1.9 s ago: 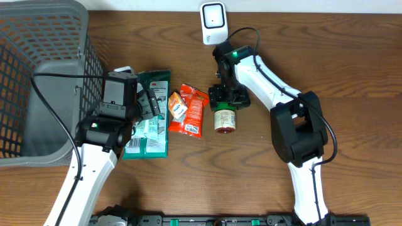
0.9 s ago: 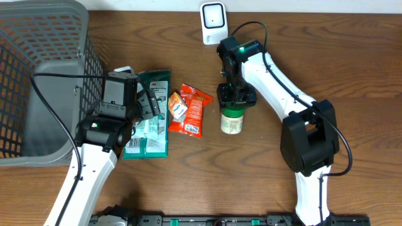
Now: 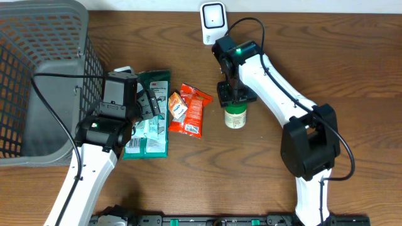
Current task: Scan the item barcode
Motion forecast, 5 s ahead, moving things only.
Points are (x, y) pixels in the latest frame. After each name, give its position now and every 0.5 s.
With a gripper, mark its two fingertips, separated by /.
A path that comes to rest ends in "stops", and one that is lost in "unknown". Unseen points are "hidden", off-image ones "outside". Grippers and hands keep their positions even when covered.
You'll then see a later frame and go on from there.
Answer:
robot's right gripper: (226, 105)/(243, 102) (221, 103)/(238, 99) (219, 103)/(237, 98) (225, 111)/(243, 108) (223, 115)/(253, 107) (223, 110)/(247, 91) (225, 123)/(239, 110) (222, 115)/(237, 111) (222, 109)/(249, 101) (221, 122)/(242, 111) (225, 124)/(243, 114)

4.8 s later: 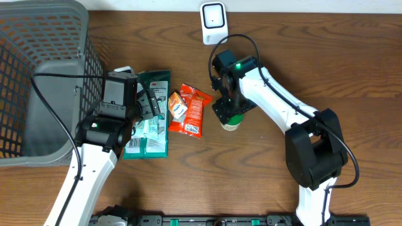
small jar with green lid: (232, 119) (233, 118) (231, 94) hidden hidden hidden hidden hidden hidden hidden (344, 104)
robot's right gripper: (223, 121)/(242, 110) (226, 123)/(240, 115) (225, 101)/(241, 94) (224, 60)/(244, 55) (203, 18)/(220, 14) outside outside (246, 4)/(266, 5) (326, 69)/(344, 76) (334, 101)/(349, 111) (344, 82)/(367, 97)

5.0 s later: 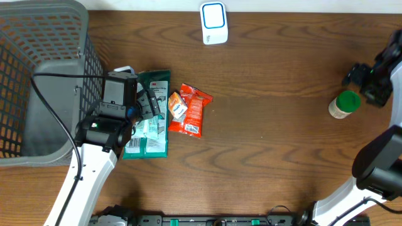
small orange and white pack: (177, 105) (177, 105) (177, 105) (184, 103) (217, 95) (244, 100) (241, 111) (242, 114) (242, 114) (242, 115) (246, 110)
robot's right gripper: (344, 82)/(367, 97) (247, 72)/(270, 72) (179, 99)/(192, 91) (178, 107)/(184, 103) (208, 86)/(208, 86) (250, 99)/(250, 99) (247, 110)/(247, 110) (249, 107)/(259, 106) (247, 106)/(253, 103) (244, 116)/(251, 112) (247, 112)/(247, 112)

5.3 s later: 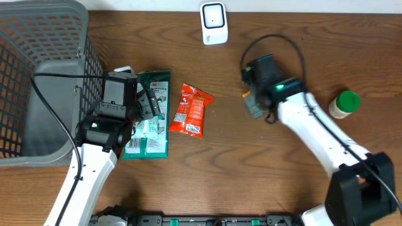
small orange and white pack: (252, 102) (252, 108) (250, 109) (250, 110) (251, 111) (252, 112) (252, 112) hidden (257, 87) (241, 35) hidden
robot's right gripper: (260, 101)/(260, 101) (254, 110)/(254, 110) (250, 113)/(255, 108) (236, 104)/(252, 94) (241, 109)/(258, 102) (246, 113)/(255, 109) (247, 113)/(254, 110) (248, 115)/(254, 112) (256, 87)/(257, 86) (248, 34)/(249, 34) (215, 15)/(216, 15)

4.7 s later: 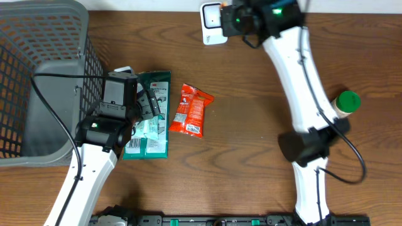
small orange and white pack: (228, 16) hidden hidden (275, 38) (285, 63) (297, 93) (305, 100) (308, 103) (310, 103) (316, 102) (320, 102)
robot's right gripper: (227, 20)/(228, 20) (215, 20)/(215, 20) (218, 22)/(219, 22) (256, 25)/(257, 25) (285, 69)/(286, 69) (299, 95)/(299, 95) (299, 104)/(316, 104) (295, 97)/(304, 97) (304, 98)/(304, 98) (300, 98)/(312, 100) (223, 93)/(237, 93)

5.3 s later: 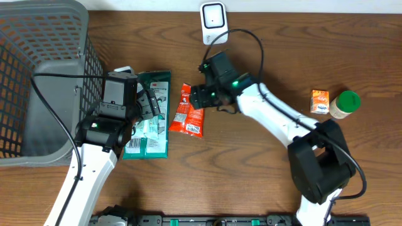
red snack packet: (191, 110) (191, 110) (196, 113) (199, 115) (203, 118) (205, 120) (205, 120) (204, 120) (202, 120) (201, 120) (225, 110)
robot's left gripper: (125, 103)/(152, 97) (125, 103)/(152, 97) (125, 103)/(152, 97) (125, 103)/(152, 97) (125, 103)/(152, 97) (168, 112)/(169, 112) (183, 129)/(184, 129) (183, 129)/(184, 129) (183, 128)/(184, 128) (181, 126)/(184, 126) (159, 101)/(164, 100)
robot's right gripper: (191, 99)/(210, 97) (197, 100)/(211, 99) (224, 104)/(239, 102) (180, 99)/(195, 93) (206, 107)/(223, 102) (241, 94)/(259, 92) (232, 110)/(245, 109) (209, 119)/(219, 117) (203, 123)/(210, 121) (206, 122)/(206, 122) (231, 110)/(231, 110)

